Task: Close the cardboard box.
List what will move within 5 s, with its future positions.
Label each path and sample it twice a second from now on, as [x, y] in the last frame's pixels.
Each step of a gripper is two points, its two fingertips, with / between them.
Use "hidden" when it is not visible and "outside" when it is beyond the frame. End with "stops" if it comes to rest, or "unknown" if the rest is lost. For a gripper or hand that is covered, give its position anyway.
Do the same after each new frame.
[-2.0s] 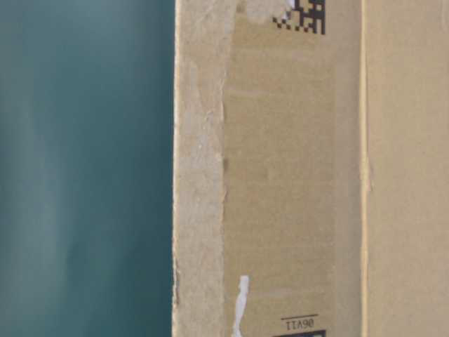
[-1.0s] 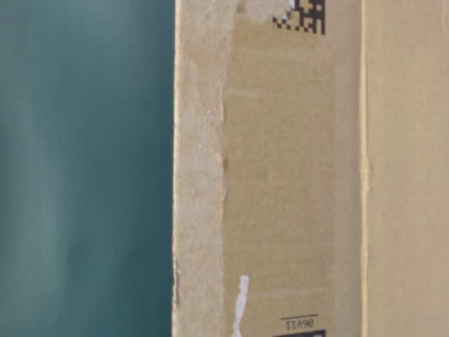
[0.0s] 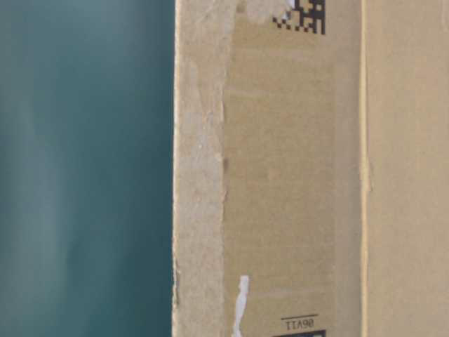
left gripper: outside [224, 270]/[224, 270] [235, 275]/[235, 275] [243, 258]/[243, 258] [249, 192]/[247, 191] [274, 138]/[270, 136] [278, 136]/[274, 135] [281, 140]/[275, 138] stops
right gripper: outside [224, 74]/[224, 74] [235, 72]/[235, 72] [242, 70]/[242, 70] [243, 72]/[243, 72] [243, 72]/[243, 72] [238, 73]/[238, 73] [193, 73]/[188, 76] outside outside [237, 8]/[229, 10]

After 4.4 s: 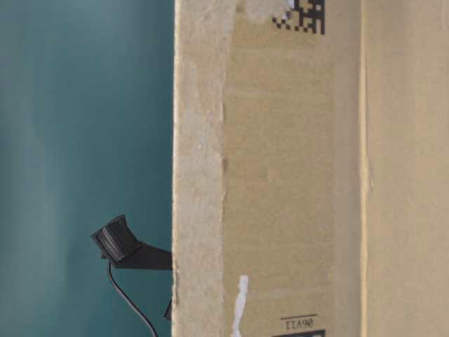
cardboard box: [311, 168] [316, 168] [348, 171] [349, 172] [343, 173] [340, 173] [340, 173] [338, 173] [334, 174] [325, 174] [347, 173]
left gripper: [281, 141]/[275, 138] [281, 142]/[275, 139] [281, 141]/[274, 138] [282, 148]/[275, 145] [214, 159]/[207, 155] [182, 176]/[177, 171] [212, 188]/[209, 184] [216, 193]/[214, 189] [215, 199]/[213, 195] [207, 213]/[204, 208] [250, 234]/[246, 228]
right gripper: outside [235, 7]/[227, 9] [303, 37]/[295, 40] [319, 51]/[311, 54] [320, 55]/[311, 58] [319, 56]/[310, 59] [319, 56]/[310, 60] [319, 57]/[310, 60] [318, 57]/[309, 61] [317, 58]/[308, 62] [315, 59]/[306, 63]

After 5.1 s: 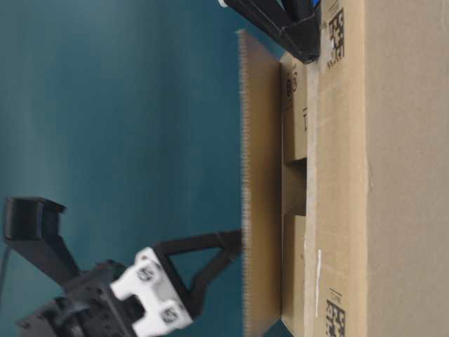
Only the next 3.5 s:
cardboard box: [351, 173] [365, 170] stops
left gripper: [257, 237]/[253, 231] [297, 241]/[292, 233] [297, 241]/[292, 233] [291, 253]/[284, 245] [275, 283]/[265, 277] [288, 298]/[278, 293] [304, 307]/[294, 303] [304, 307]/[294, 303]
right gripper: [315, 60]/[306, 63] [315, 60]/[306, 64] [306, 67]/[297, 71] [300, 71]/[292, 75] stops

